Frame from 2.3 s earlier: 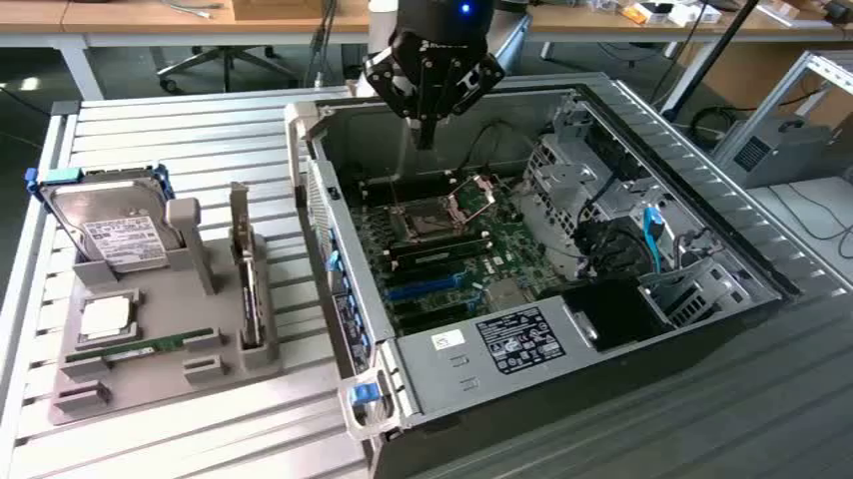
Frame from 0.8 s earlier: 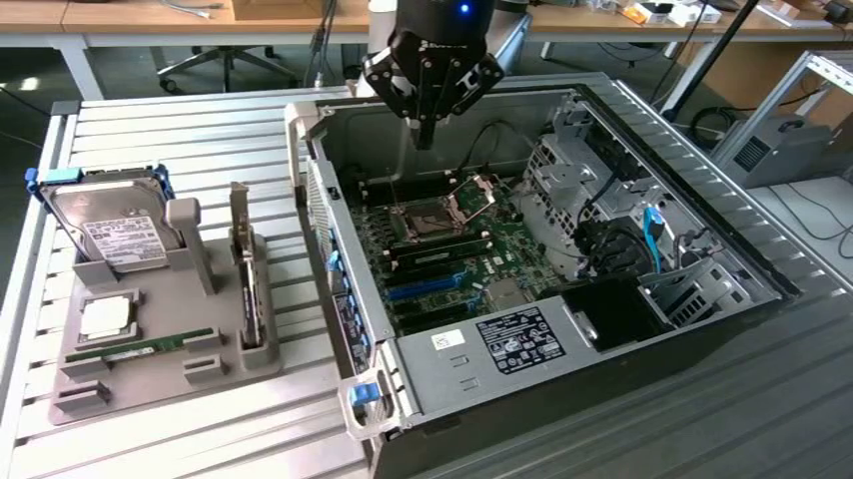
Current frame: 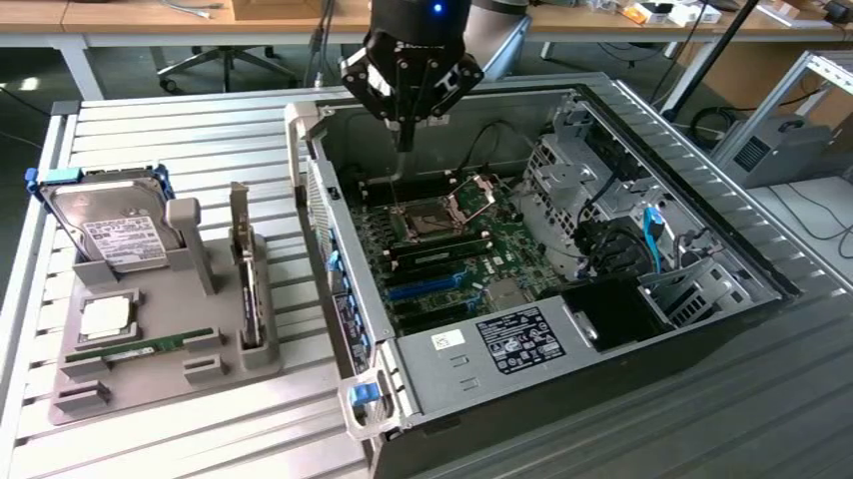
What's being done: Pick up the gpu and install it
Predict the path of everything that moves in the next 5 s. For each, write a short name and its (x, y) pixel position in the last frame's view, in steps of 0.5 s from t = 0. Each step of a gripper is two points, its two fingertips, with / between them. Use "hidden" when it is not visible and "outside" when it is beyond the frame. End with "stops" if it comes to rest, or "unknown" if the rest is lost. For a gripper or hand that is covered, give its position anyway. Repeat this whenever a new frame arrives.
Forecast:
gripper: (405, 139)/(405, 139) (388, 141)/(388, 141) (368, 144)/(368, 144) (354, 146)/(353, 146) (331, 148)/(331, 148) (306, 151)/(305, 151) (296, 152)/(295, 152) (283, 154)/(282, 154) (273, 155)/(273, 155) stops

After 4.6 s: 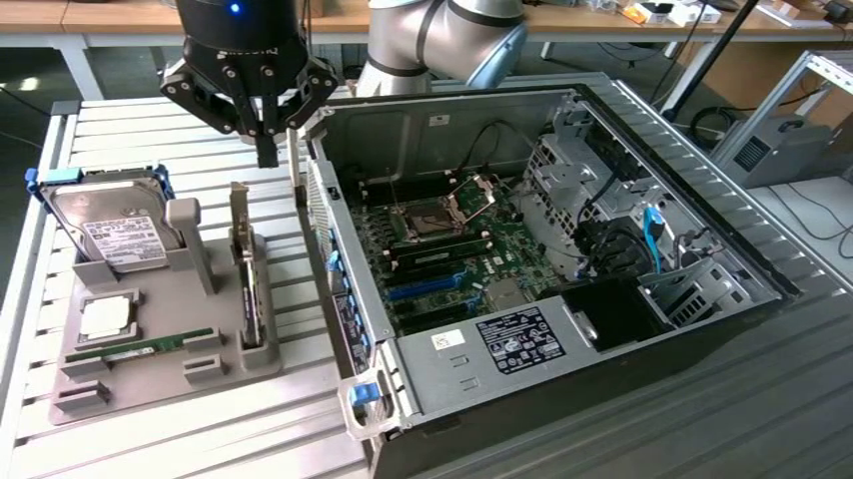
gripper: (268, 156)/(267, 156) (268, 156)/(267, 156) (268, 156)/(267, 156) (268, 156)/(267, 156) (268, 156)/(267, 156) (265, 156)/(264, 156) (250, 158)/(249, 158) (232, 160)/(231, 160) (217, 162)/(216, 162) (217, 163)/(216, 163) (218, 173)/(218, 173)

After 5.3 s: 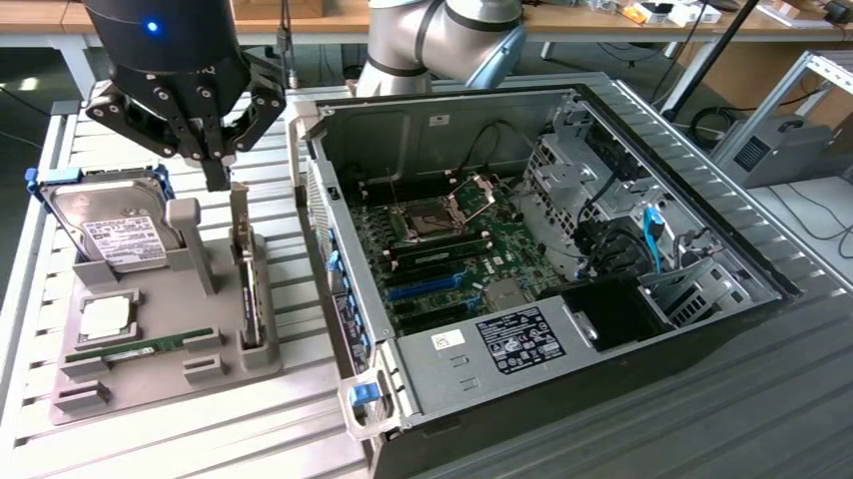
gripper: (219, 179)/(218, 179) (220, 185)/(219, 185) (215, 187)/(215, 187) (215, 187)/(214, 187) (215, 187)/(215, 187) (221, 186)/(209, 187) (232, 185)/(198, 188) (232, 186)/(198, 190) (234, 194)/(201, 198) (237, 204)/(204, 208) (238, 210)/(206, 214)

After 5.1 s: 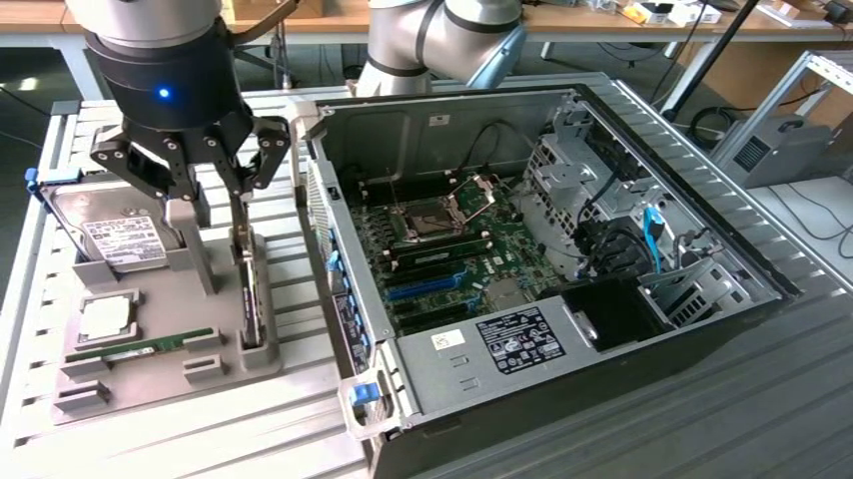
gripper: (238, 211)/(207, 215) (240, 217)/(209, 221) (241, 222)/(210, 226) (242, 227)/(212, 230) (243, 230)/(213, 234) (244, 233)/(214, 237) (244, 236)/(214, 240) (244, 239)/(215, 243) (245, 241)/(216, 245) stops

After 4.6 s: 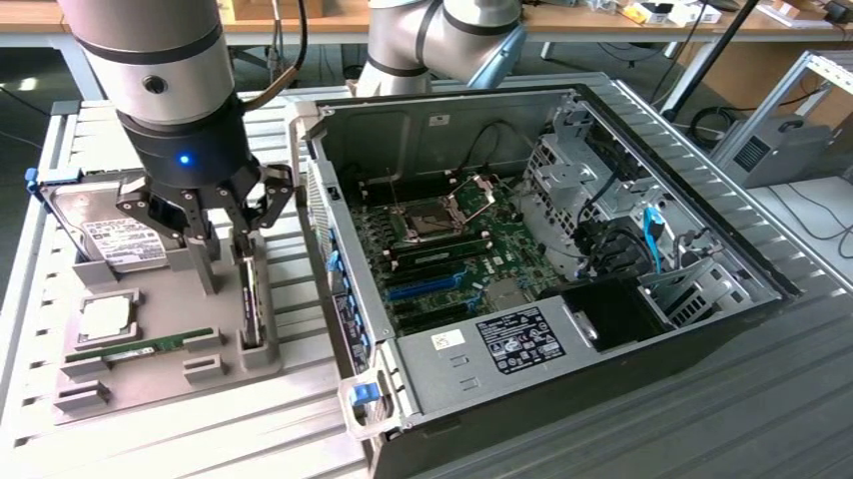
gripper: (246, 245)/(217, 249) (247, 247)/(218, 250) (247, 250)/(219, 254) (248, 250)/(219, 254) (257, 248)/(208, 254) (261, 250)/(206, 258) (263, 259)/(209, 266) (264, 265)/(211, 272) stops

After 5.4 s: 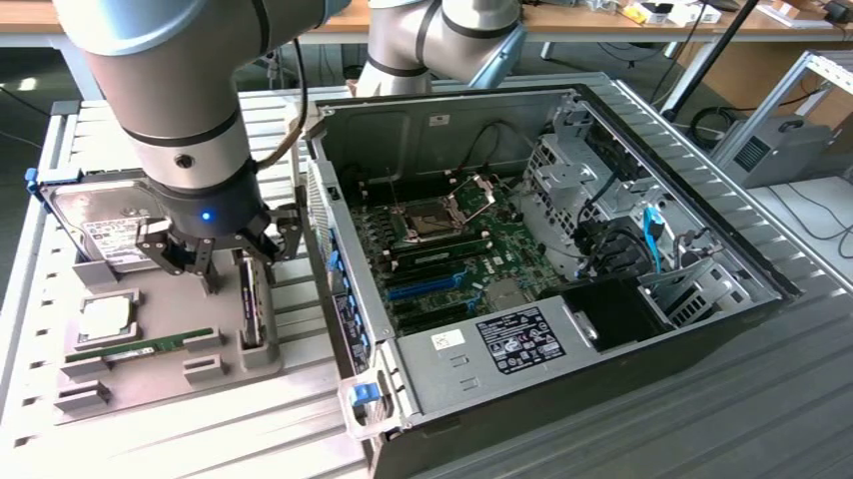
gripper: (268, 274)/(217, 281) (269, 279)/(219, 286) (270, 280)/(219, 288) (270, 280)/(219, 288) (263, 282)/(227, 288) stops

